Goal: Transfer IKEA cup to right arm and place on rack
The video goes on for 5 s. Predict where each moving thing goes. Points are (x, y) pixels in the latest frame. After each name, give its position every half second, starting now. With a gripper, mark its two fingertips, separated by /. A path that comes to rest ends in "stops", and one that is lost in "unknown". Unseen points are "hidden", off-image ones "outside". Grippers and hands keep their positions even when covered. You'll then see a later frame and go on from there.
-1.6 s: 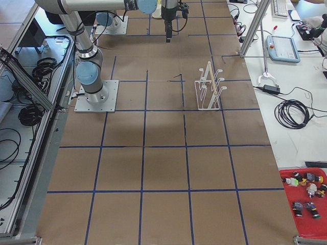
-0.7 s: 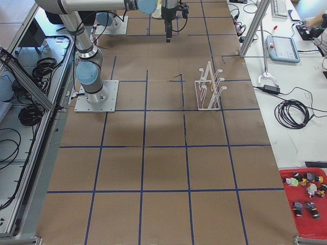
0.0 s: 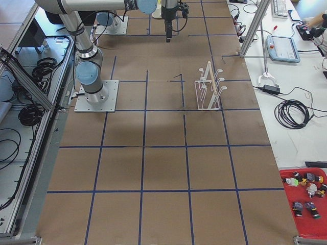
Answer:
robot's left gripper: outside outside outside outside outside/(177, 3) (174, 7)/(174, 13) (172, 8)/(172, 13) (173, 9)/(173, 12) (174, 7)/(174, 8) outside outside
robot's right gripper: (167, 32)/(168, 42) (167, 32)/(168, 42) (173, 31)/(174, 41) (179, 29)/(181, 41) (181, 27)/(183, 39) (181, 26)/(183, 38) (178, 21)/(180, 35) (178, 12)/(180, 27) (182, 9)/(181, 24) (183, 7)/(182, 22) (182, 4)/(181, 19)

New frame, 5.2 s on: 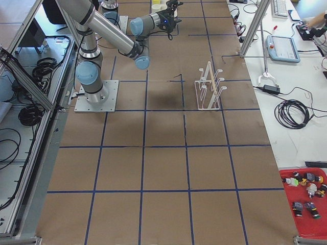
light blue cup: hidden hidden hidden (192, 5) (189, 8) (187, 11) stops
robot's left gripper: outside outside outside (187, 4)/(187, 4) (183, 10)/(182, 10) stops
robot's right gripper: (183, 4)/(181, 19) (184, 6)/(182, 21) (184, 6)/(182, 21) (187, 9)/(183, 22) (187, 14)/(181, 26) (187, 15)/(180, 26) (190, 12)/(183, 24) (191, 11)/(184, 22) (193, 10)/(186, 21) stops

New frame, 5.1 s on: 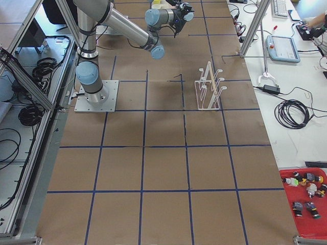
light blue cup: (188, 13) (188, 13) (191, 14) (196, 17) (203, 22) (213, 31) (218, 42) (222, 52) (222, 59) (222, 66) (219, 72)
robot's left gripper: (181, 11)/(181, 11) (183, 10)/(180, 10) (188, 7)/(179, 6) (192, 0)/outside outside outside outside outside outside outside (156, 4)/(157, 9)
robot's right gripper: (194, 11)/(188, 20) (194, 11)/(189, 20) (194, 11)/(189, 19) (199, 10)/(195, 19) (210, 17)/(207, 28) (220, 27)/(218, 39) (226, 35)/(226, 45) (228, 46)/(229, 55) (229, 55)/(230, 64) (228, 60)/(229, 68) (227, 61)/(228, 70)

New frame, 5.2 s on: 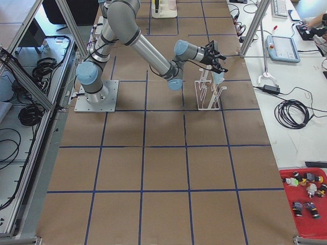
cream white cup: (156, 10) (156, 10) (158, 8) (160, 4) hidden hidden hidden (204, 4) (199, 12) (196, 15) (194, 16)
robot's left gripper: (156, 7)/(157, 13) (157, 9)/(157, 14) (158, 10)/(158, 12) (161, 5)/(161, 5) outside outside outside outside (195, 11)/(194, 11) (190, 14)/(190, 14) (189, 14)/(188, 14)
robot's right gripper: (226, 59)/(227, 71) (227, 57)/(228, 68) (226, 44)/(228, 56) (217, 30)/(218, 44) (208, 19)/(209, 35) (203, 15)/(202, 32) (200, 13)/(196, 29) (199, 11)/(194, 26) (199, 11)/(193, 24) (198, 13)/(191, 24) (197, 15)/(188, 26)

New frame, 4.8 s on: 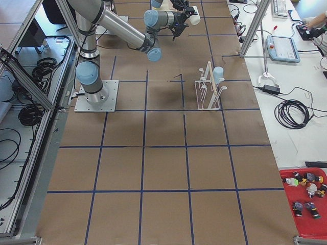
robot's left gripper: (189, 14)/(189, 14) (189, 14)/(188, 15) (189, 15)/(188, 15) (189, 15)/(188, 15) (189, 15)/(188, 15) (189, 15)/(188, 15) (189, 14)/(188, 14) (191, 13)/(188, 13) (194, 10)/(185, 11) (196, 1)/(188, 1) outside

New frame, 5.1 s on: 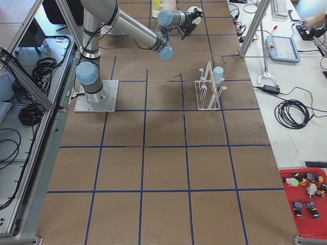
cream white cup: (195, 16) (201, 22) (208, 29) (216, 43) (226, 55) (231, 68) (230, 79) (227, 85) (224, 92) stops
robot's right gripper: (202, 16)/(196, 23) (208, 20)/(202, 28) (216, 27)/(211, 36) (223, 38)/(220, 50) (234, 50)/(233, 62) (239, 64)/(240, 73) (237, 73)/(239, 82) (235, 79)/(237, 88) (232, 82)/(233, 92) (231, 80)/(233, 93) (234, 72)/(236, 85)

